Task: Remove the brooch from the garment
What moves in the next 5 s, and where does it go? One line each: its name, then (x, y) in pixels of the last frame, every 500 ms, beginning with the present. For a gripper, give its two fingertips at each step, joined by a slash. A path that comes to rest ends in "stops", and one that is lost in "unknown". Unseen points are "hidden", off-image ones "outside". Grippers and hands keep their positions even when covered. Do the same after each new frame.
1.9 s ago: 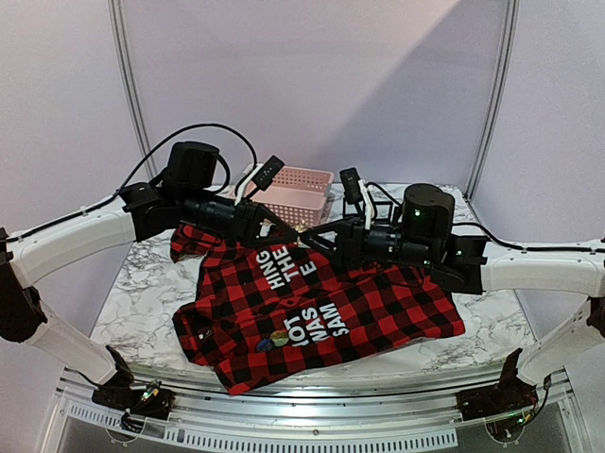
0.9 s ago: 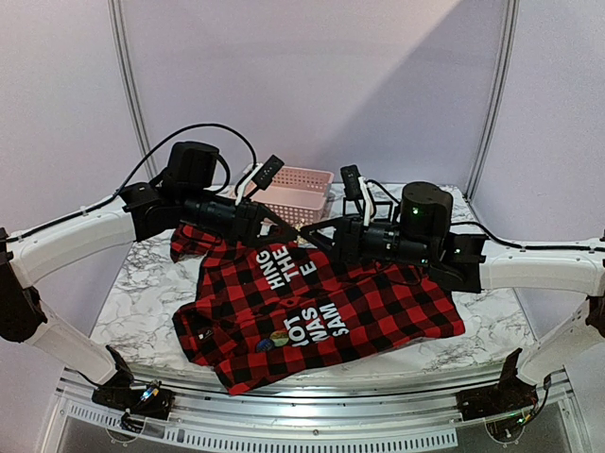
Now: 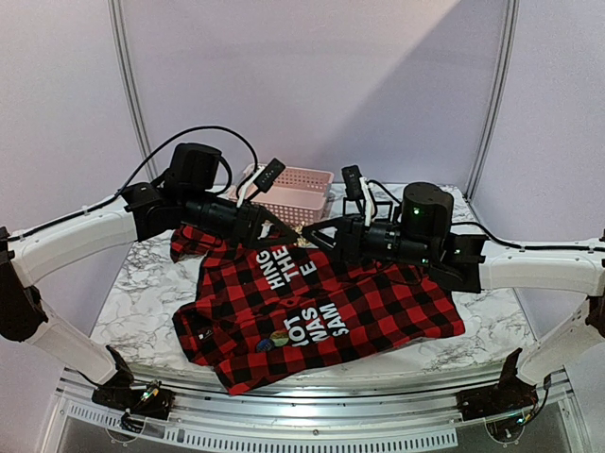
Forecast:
gold brooch: (302, 234) (302, 236) (302, 235) (302, 235) (302, 235) (302, 236) (305, 236) (345, 223) (399, 203) hidden hidden
robot's left gripper: (296, 238)/(296, 238) (296, 238)/(296, 239) (296, 239)/(296, 239) (296, 239)/(296, 240) (296, 240)/(296, 240) (296, 240)/(296, 241) (295, 237)/(298, 244) (236, 178)/(252, 188) (186, 203)/(210, 195) (149, 180)/(179, 175) (148, 183)/(178, 178)
robot's right gripper: (304, 231)/(311, 228) (302, 235)/(312, 230) (316, 229)/(323, 225) (312, 236)/(317, 233) (311, 236)/(315, 234) (311, 234)/(313, 233) (312, 234)/(312, 234) (343, 216)/(343, 216) (405, 199)/(405, 199) (417, 213)/(417, 212) (418, 217)/(419, 216)

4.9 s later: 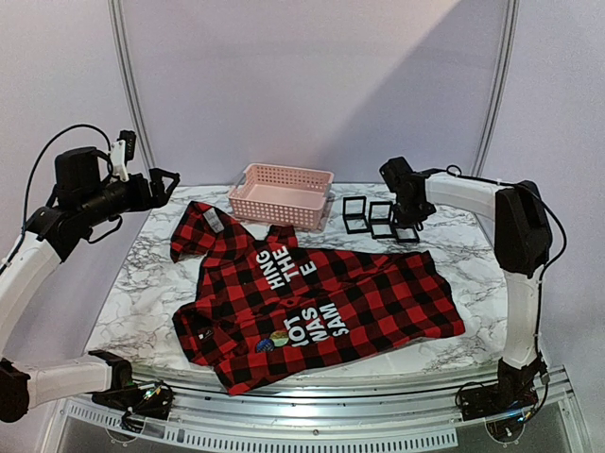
robot's left gripper: (148, 183)/(178, 178) (147, 183)/(178, 179) (147, 184)/(178, 180) (146, 184)/(177, 180) (147, 184)/(178, 180) (148, 186)/(179, 182) (196, 221)/(226, 219) (234, 285)/(265, 281) (233, 306)/(264, 301) (236, 302)/(265, 295) (240, 289)/(268, 283)
robot's right gripper: (418, 215)/(418, 215) (417, 224)/(417, 224) (414, 224)/(414, 224) (412, 225)/(414, 223) (399, 228)/(410, 221) (389, 217)/(404, 212) (360, 216)/(376, 211) (300, 302)/(310, 291) (282, 351)/(290, 341) (280, 370)/(287, 361) (285, 377)/(293, 368)

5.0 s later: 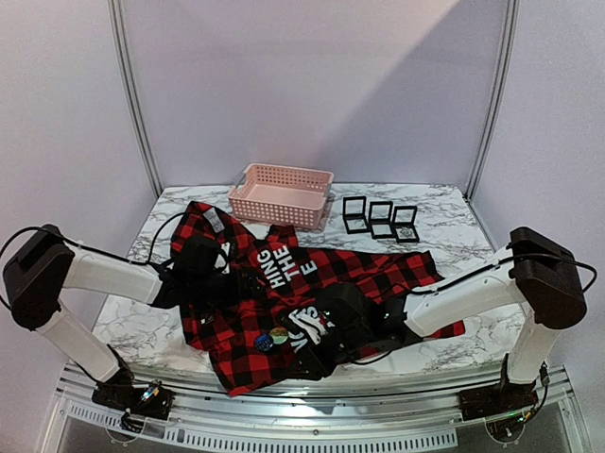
round blue badge: (264, 342) (264, 342) (264, 342) (264, 343) (264, 343) (263, 340) (265, 341) (273, 330) (278, 330) (278, 332) hidden
robot's left gripper: (240, 288)/(268, 282) (218, 280)/(250, 276) (219, 315)/(244, 319) (237, 326)/(255, 331) (238, 337)/(252, 341) (242, 340)/(251, 343) (249, 339)/(250, 340) (260, 319)/(261, 319) stops
robot's right gripper: (286, 376)/(293, 368) (271, 338)/(284, 327) (276, 338)/(289, 328) (280, 338)/(293, 329) (283, 334)/(297, 325) (286, 332)/(300, 324) (289, 328)/(303, 319) (281, 317)/(295, 306) (269, 329)/(282, 320) (267, 334)/(278, 327) (269, 329)/(279, 323)

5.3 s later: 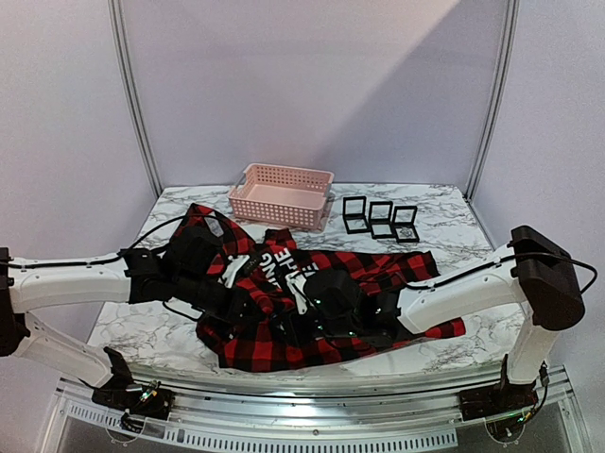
robot's left gripper: (263, 317)/(264, 317) (262, 313)/(263, 313) (263, 311)/(263, 311) (241, 307)/(265, 312) (268, 296)/(286, 308) (272, 303)/(287, 316) (256, 285)/(276, 298) (250, 281)/(271, 296) (255, 283)/(273, 303) (298, 294)/(306, 320) (296, 313)/(299, 332)
robot's right gripper: (271, 324)/(279, 319) (274, 319)/(278, 317) (278, 317)/(279, 317) (292, 323)/(293, 323) (297, 323)/(297, 323) (299, 321)/(299, 321) (287, 304)/(287, 304) (302, 320)/(302, 320) (315, 322)/(332, 308) (344, 297)/(362, 292) (347, 292)/(364, 288)

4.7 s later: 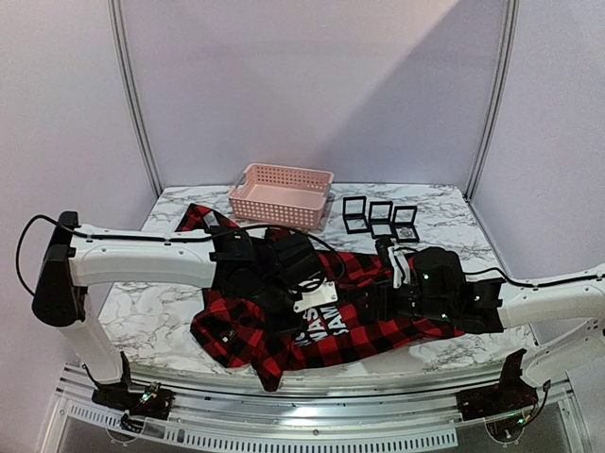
robot's left gripper: (297, 308)/(301, 331) (301, 315)/(303, 330) (302, 311)/(303, 328) (303, 313)/(304, 325) (302, 318)/(302, 324) (292, 325)/(292, 326) (282, 306)/(282, 307) (280, 296)/(280, 296) (280, 289)/(281, 290) stops
robot's right gripper: (348, 295)/(365, 290) (346, 291)/(363, 287) (347, 293)/(363, 290) (348, 296)/(364, 293) (347, 295)/(363, 292) (347, 294)/(363, 292) (336, 296)/(349, 292) (314, 304)/(324, 299) (297, 298)/(304, 293) (292, 300)/(296, 295) (291, 299)/(293, 296)

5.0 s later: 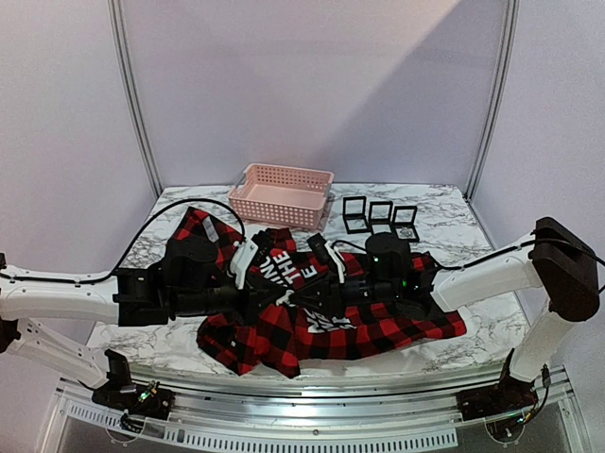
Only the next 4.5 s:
robot's right gripper: (291, 299)/(293, 296) (293, 297)/(293, 296) (292, 300)/(296, 295) (295, 311)/(300, 302) (291, 315)/(296, 307) (288, 310)/(293, 303) (286, 306)/(291, 300) (285, 303)/(291, 298) (288, 298)/(295, 294) (299, 286)/(307, 281)

